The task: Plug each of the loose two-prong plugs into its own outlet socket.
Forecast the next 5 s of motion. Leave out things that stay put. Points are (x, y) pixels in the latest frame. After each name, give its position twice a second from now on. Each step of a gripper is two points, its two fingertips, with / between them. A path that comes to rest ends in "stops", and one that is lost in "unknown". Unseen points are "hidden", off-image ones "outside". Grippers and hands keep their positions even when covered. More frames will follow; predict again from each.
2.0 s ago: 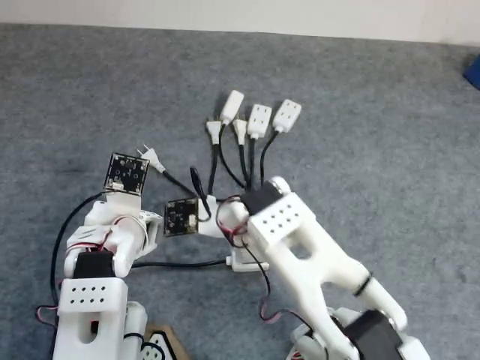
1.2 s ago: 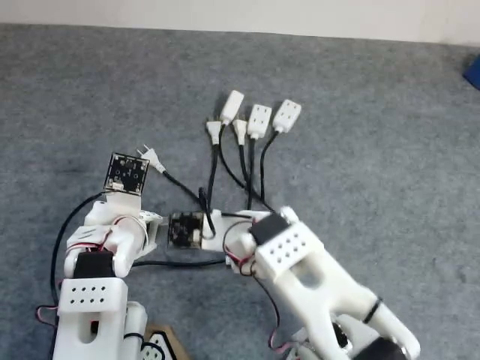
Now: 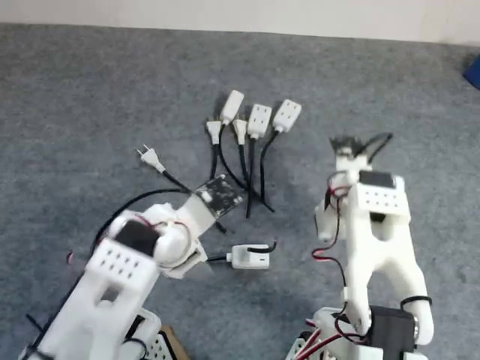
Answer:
white outlet socket: (250, 257) (250, 257) (250, 257) (250, 257) (250, 252) (251, 246) hidden hidden hidden hidden (1, 137)
white two-prong plug: (245, 253) (245, 253) (245, 253) (245, 253) hidden hidden hidden hidden hidden hidden (9, 151)
white outlet socket: (259, 121) (259, 121) (259, 121) (259, 121) (259, 121) (259, 121) (261, 114) (264, 107) stops
left gripper: (185, 249)/(203, 275) (193, 244)/(204, 272) (222, 244)/(232, 273) (231, 247)/(240, 277) (235, 242)/(244, 270) (240, 236)/(249, 259) outside outside outside (31, 131)/(57, 141) (116, 128)/(138, 142)
right gripper: (319, 234)/(336, 234) (329, 246)/(345, 248) (316, 240)/(336, 241) (307, 247)/(328, 245) (303, 252)/(323, 249) (299, 255)/(318, 252) stops

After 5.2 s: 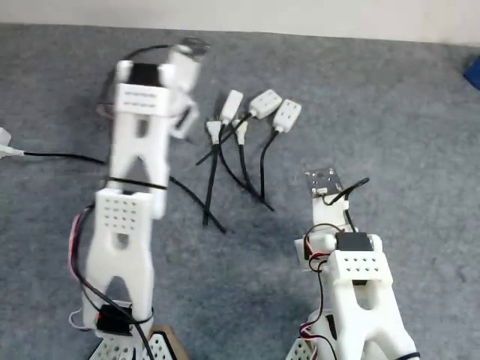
white outlet socket: (232, 107) (232, 107) (231, 103) (232, 103) hidden hidden hidden (189, 146) (203, 251) hidden hidden
white two-prong plug: (214, 130) (214, 130) (214, 130) (214, 130) hidden hidden hidden hidden (170, 136) stops
left gripper: (173, 126)/(192, 142) (202, 109)/(221, 124) (210, 106)/(228, 118) (218, 106)/(234, 118) (224, 110)/(239, 123) (220, 110)/(233, 121) (174, 94)/(187, 106) (173, 137)/(183, 153) (190, 248)/(193, 266) (186, 266)/(190, 284) (194, 266)/(199, 284)

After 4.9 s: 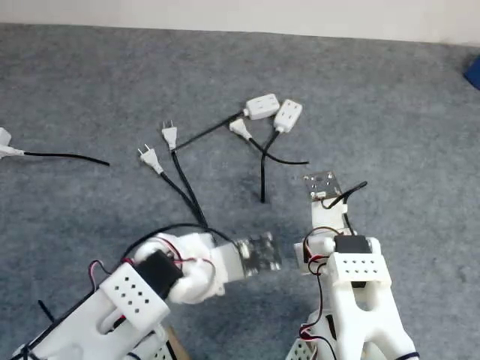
white outlet socket: hidden hidden (191, 280) (193, 273) (194, 265) (201, 282) (207, 299) (209, 295) (203, 301) (203, 299) (203, 297)
left gripper: (197, 266)/(201, 284) (186, 266)/(191, 284) (184, 267)/(189, 290) (177, 262)/(187, 284) (169, 256)/(185, 277) (178, 265)/(192, 288) (187, 274)/(199, 299) (191, 268)/(202, 293) (175, 255)/(185, 280) (179, 264)/(183, 288) (182, 272)/(181, 296)

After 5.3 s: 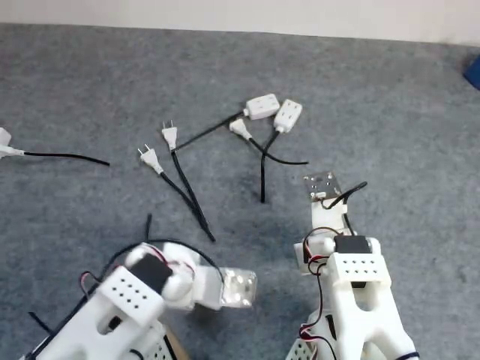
white outlet socket: (203, 295) (206, 291) (206, 291) (206, 291) hidden hidden (228, 245) (220, 262) (222, 262) (227, 248) (228, 237)
left gripper: (185, 277)/(180, 301) (185, 263)/(185, 289) (190, 273)/(189, 296) (195, 274)/(194, 295) (190, 261)/(192, 280) (200, 245)/(202, 263) (209, 236)/(210, 255) (207, 250)/(203, 269) (206, 252)/(205, 271) (208, 241)/(212, 262) (208, 231)/(214, 254)

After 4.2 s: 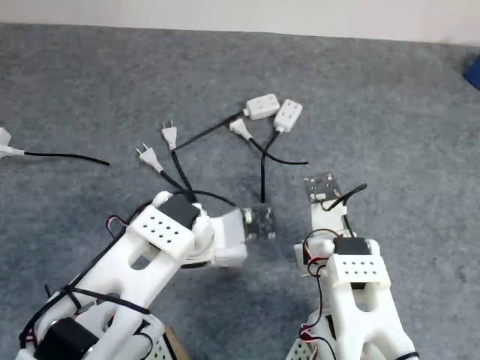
white outlet socket: (227, 255) (227, 243) (228, 232) (223, 210) (208, 173) (195, 142) (189, 135) (186, 130) (186, 130) (187, 130) hidden
left gripper: (209, 247)/(210, 266) (208, 237)/(213, 258) (208, 227)/(215, 251) (201, 206)/(211, 231) (185, 169)/(197, 193) (164, 139)/(178, 161) (124, 137)/(140, 156) (127, 127)/(144, 146) (180, 120)/(195, 138) (183, 122)/(196, 139) (191, 131)/(200, 146)

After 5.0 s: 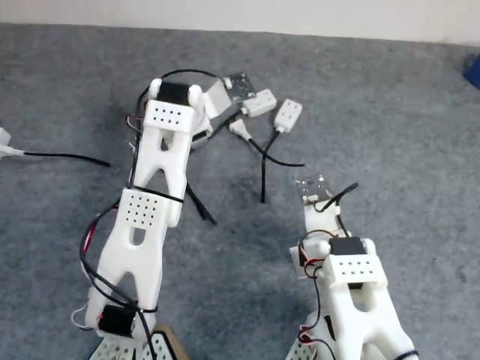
white outlet socket: hidden hidden hidden hidden hidden hidden hidden (211, 267) (214, 262) (217, 258) (220, 252)
white outlet socket: (259, 103) (254, 101) (250, 99) (246, 97) stops
left gripper: (191, 131)/(200, 146) (198, 172)/(203, 189) (206, 213)/(207, 233) (211, 245)/(208, 266) (203, 241)/(203, 260) (200, 240)/(202, 262) (197, 238)/(201, 263) (195, 237)/(201, 265) (200, 239)/(205, 267) (204, 241)/(208, 270) (216, 242)/(219, 268)

